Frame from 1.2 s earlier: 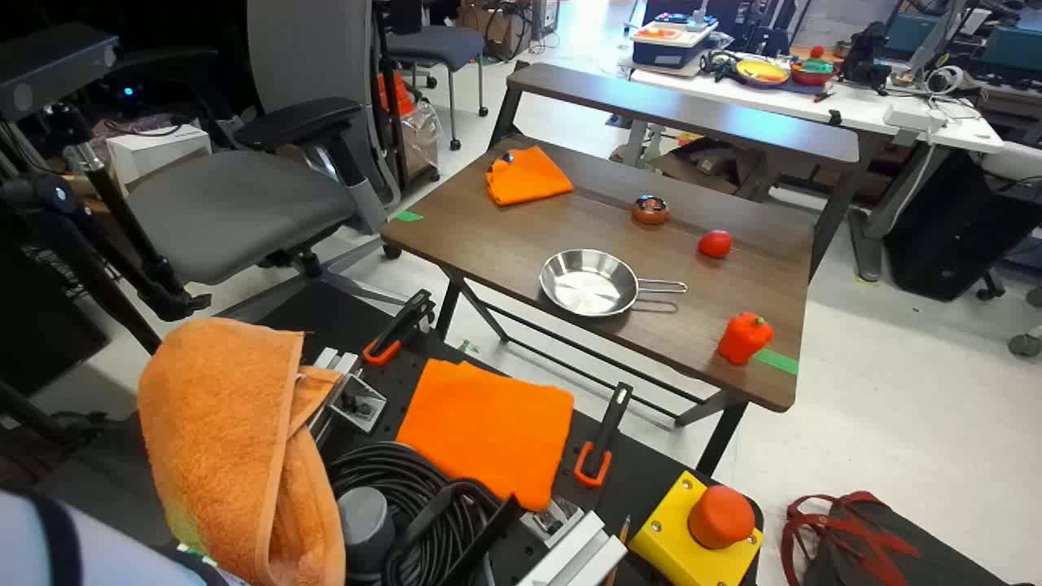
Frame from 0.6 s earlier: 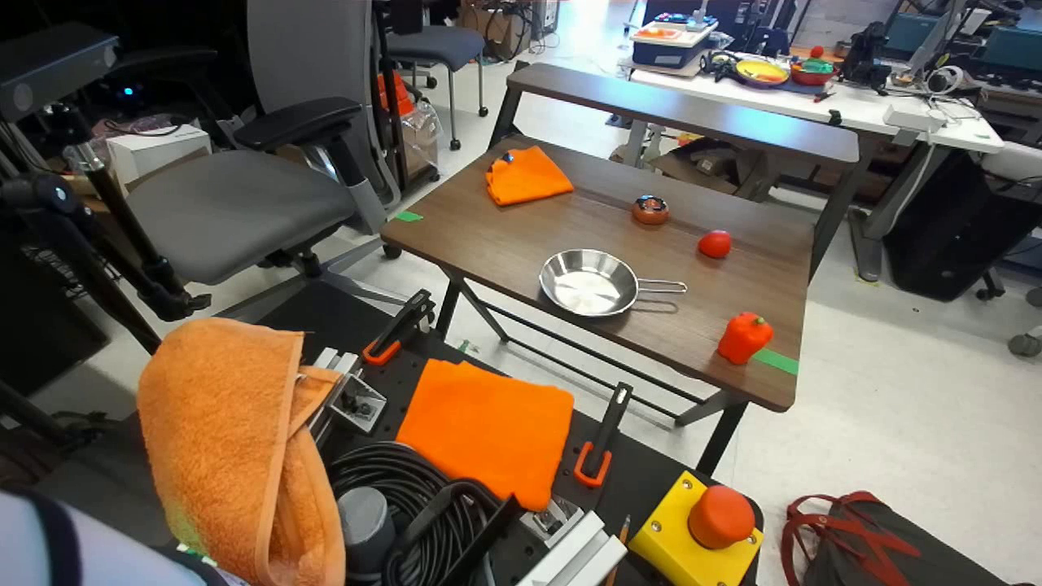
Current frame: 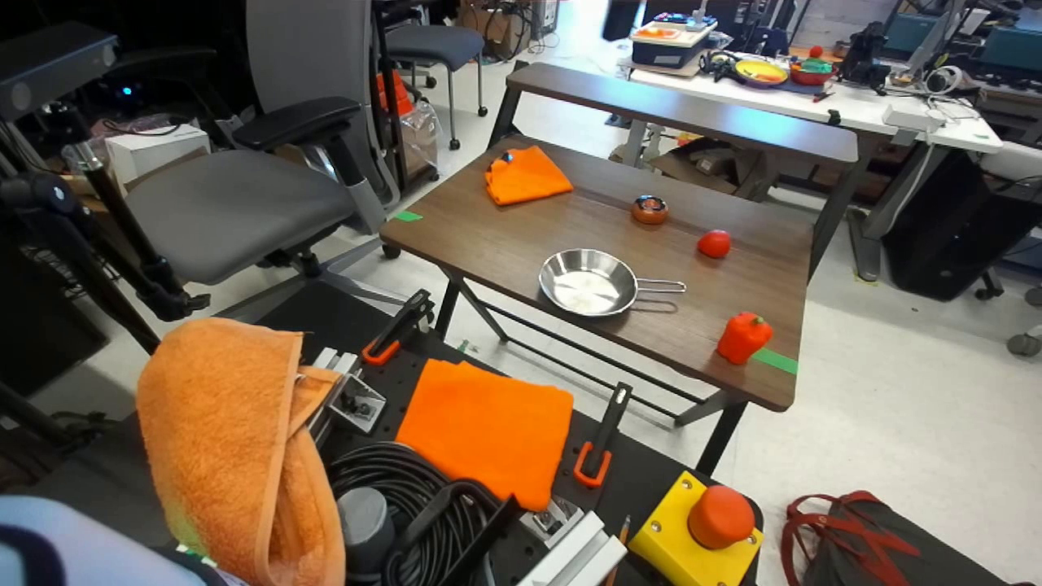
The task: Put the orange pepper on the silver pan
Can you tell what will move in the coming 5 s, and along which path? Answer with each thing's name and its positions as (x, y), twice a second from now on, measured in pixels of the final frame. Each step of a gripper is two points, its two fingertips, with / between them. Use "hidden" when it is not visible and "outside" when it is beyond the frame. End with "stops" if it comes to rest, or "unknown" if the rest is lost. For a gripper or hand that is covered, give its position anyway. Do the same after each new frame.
orange bell pepper: (744, 339) (744, 339) (744, 339) (744, 339) (744, 339) (744, 339) (738, 336) (737, 321) (705, 274) (640, 206) (606, 199)
gripper: (617, 36)/outside (839, 100)/(727, 33) (841, 217)/(749, 160) (827, 265)/(748, 217) (807, 308)/(740, 264) (787, 331)/(725, 290) (771, 339)/(720, 305) (757, 332)/(726, 312) (763, 240)/(731, 223) (659, 164)/(632, 148) (628, 200)/(603, 184)

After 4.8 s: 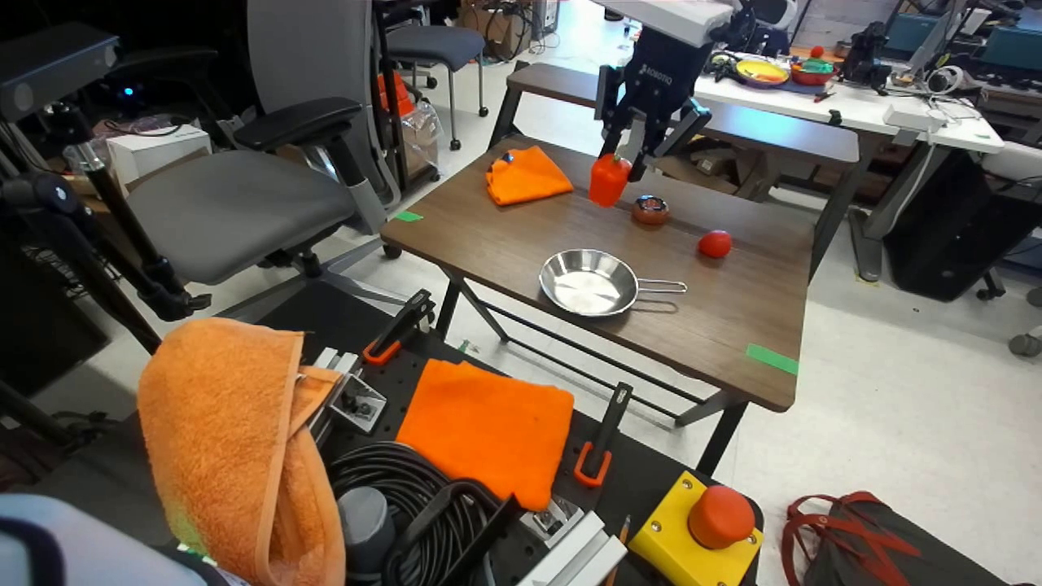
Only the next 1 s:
orange bell pepper: (609, 181) (602, 226) (599, 254)
gripper: (632, 180)/(606, 164) (624, 228)/(599, 211) (620, 255)/(596, 239)

